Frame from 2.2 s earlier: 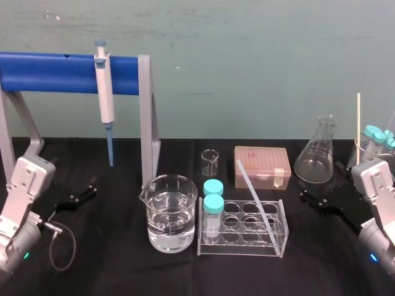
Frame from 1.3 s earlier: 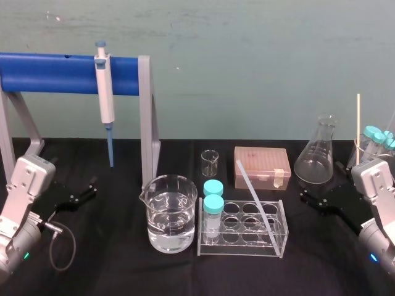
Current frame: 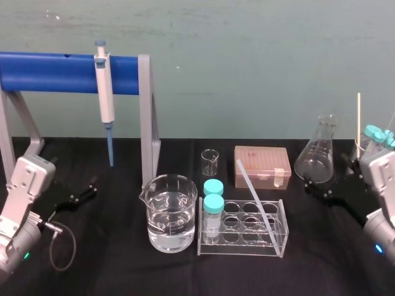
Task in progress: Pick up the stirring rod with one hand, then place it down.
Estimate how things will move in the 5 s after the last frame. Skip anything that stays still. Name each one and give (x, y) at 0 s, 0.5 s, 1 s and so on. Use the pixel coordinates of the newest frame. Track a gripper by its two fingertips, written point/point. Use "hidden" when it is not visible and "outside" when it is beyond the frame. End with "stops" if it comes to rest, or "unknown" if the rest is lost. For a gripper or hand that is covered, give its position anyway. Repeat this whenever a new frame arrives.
translucent white stirring rod: (259, 207) (259, 207) (259, 207) (259, 207) (259, 207) (259, 207) (259, 207) (259, 203) (261, 195) (269, 179) (276, 164)
robot's right gripper: (303, 173)/(337, 157) (282, 161)/(310, 147) (248, 183)/(270, 162) (230, 193)/(250, 170) (227, 194)/(249, 171) (229, 191)/(246, 173) (236, 186)/(242, 179) (239, 183)/(241, 181) (240, 175)/(242, 173) (254, 167)/(256, 165) (265, 139)/(267, 137)

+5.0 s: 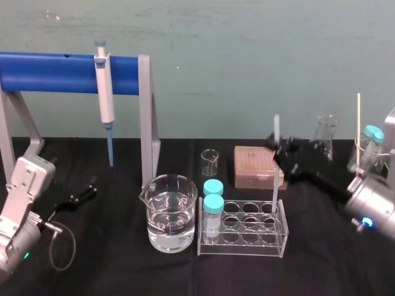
translucent white stirring rod: (276, 164) (280, 145) (284, 127) (287, 115) (287, 115) (287, 115) (287, 114) (288, 113) (285, 121) (282, 143) (280, 168)
robot's right gripper: (265, 139)/(267, 137) (281, 93)/(284, 91) (279, 90)/(282, 88) (278, 91)/(280, 89) (277, 91)/(279, 89) (278, 90)/(280, 89) (279, 90)/(282, 88) (278, 88)/(281, 86) (276, 90)/(279, 88) (273, 119)/(274, 116) (269, 144)/(271, 141)

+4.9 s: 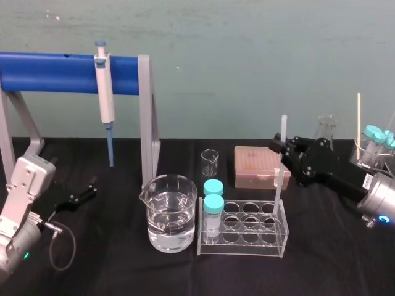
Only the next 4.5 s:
translucent white stirring rod: (281, 165) (276, 181) (271, 195) (270, 198) (270, 201) (269, 202) (263, 205) stops
robot's right gripper: (270, 141)/(272, 139) (264, 157)/(266, 154) (258, 171)/(260, 169) (257, 175)/(259, 173) (256, 178)/(258, 176) (256, 179)/(257, 177) (249, 182)/(259, 171) (268, 157)/(292, 142) (301, 173)/(333, 165) (301, 171)/(333, 163)

